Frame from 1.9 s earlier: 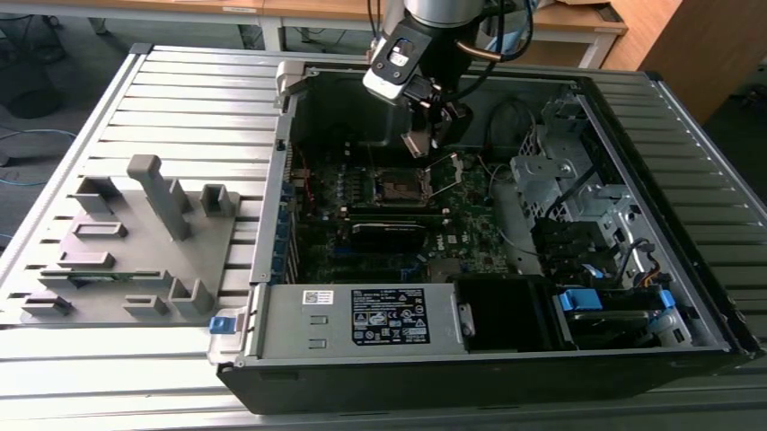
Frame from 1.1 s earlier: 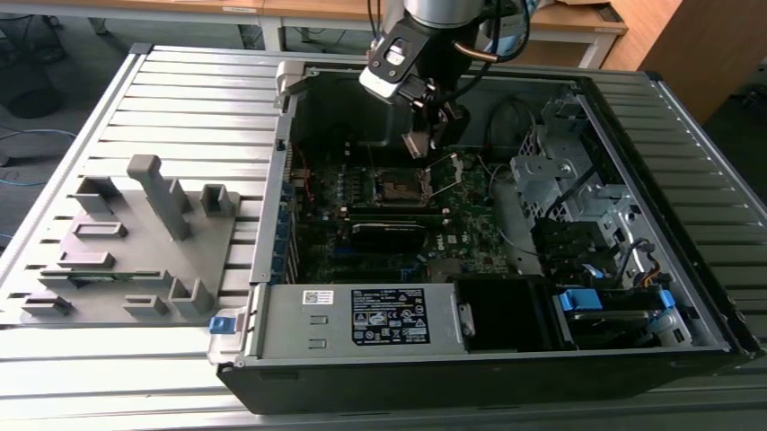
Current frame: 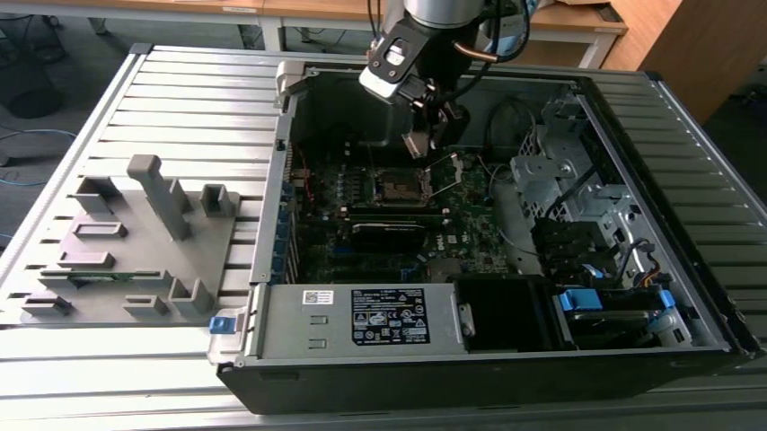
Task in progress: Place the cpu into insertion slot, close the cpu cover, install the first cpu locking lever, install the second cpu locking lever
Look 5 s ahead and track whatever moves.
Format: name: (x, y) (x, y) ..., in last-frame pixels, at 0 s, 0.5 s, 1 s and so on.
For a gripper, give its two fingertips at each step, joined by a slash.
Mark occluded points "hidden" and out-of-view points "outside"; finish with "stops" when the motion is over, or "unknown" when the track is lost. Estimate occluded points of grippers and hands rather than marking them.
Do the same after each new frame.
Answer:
gripper: (435, 156)/(422, 134) (435, 157)/(423, 135) (434, 159)/(425, 137) (433, 161)/(426, 138) (432, 161)/(424, 138) (427, 161)/(421, 138) (427, 162)/(421, 139) (427, 162)/(421, 139) (426, 166)/(421, 143) (424, 170)/(418, 147) (421, 171)/(416, 148)

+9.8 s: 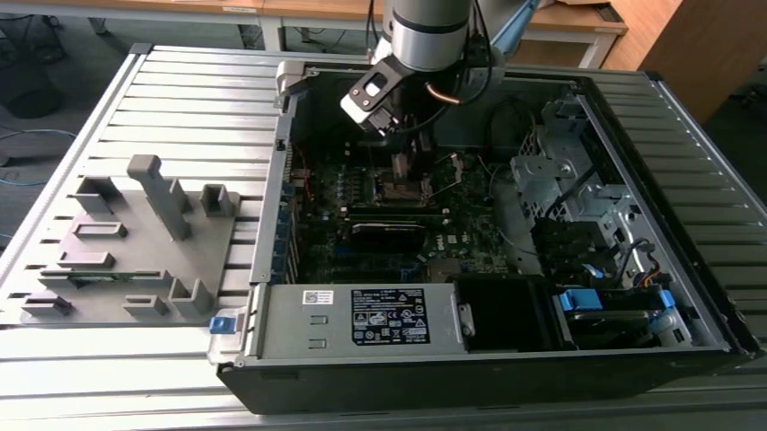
gripper: (418, 179)/(413, 156) (418, 179)/(413, 157) (417, 181)/(412, 159) (417, 182)/(412, 160) (417, 182)/(412, 160) (417, 182)/(412, 160) (417, 181)/(412, 159) (416, 183)/(411, 161) (414, 185)/(410, 164) (412, 188)/(407, 166) (409, 191)/(405, 170)

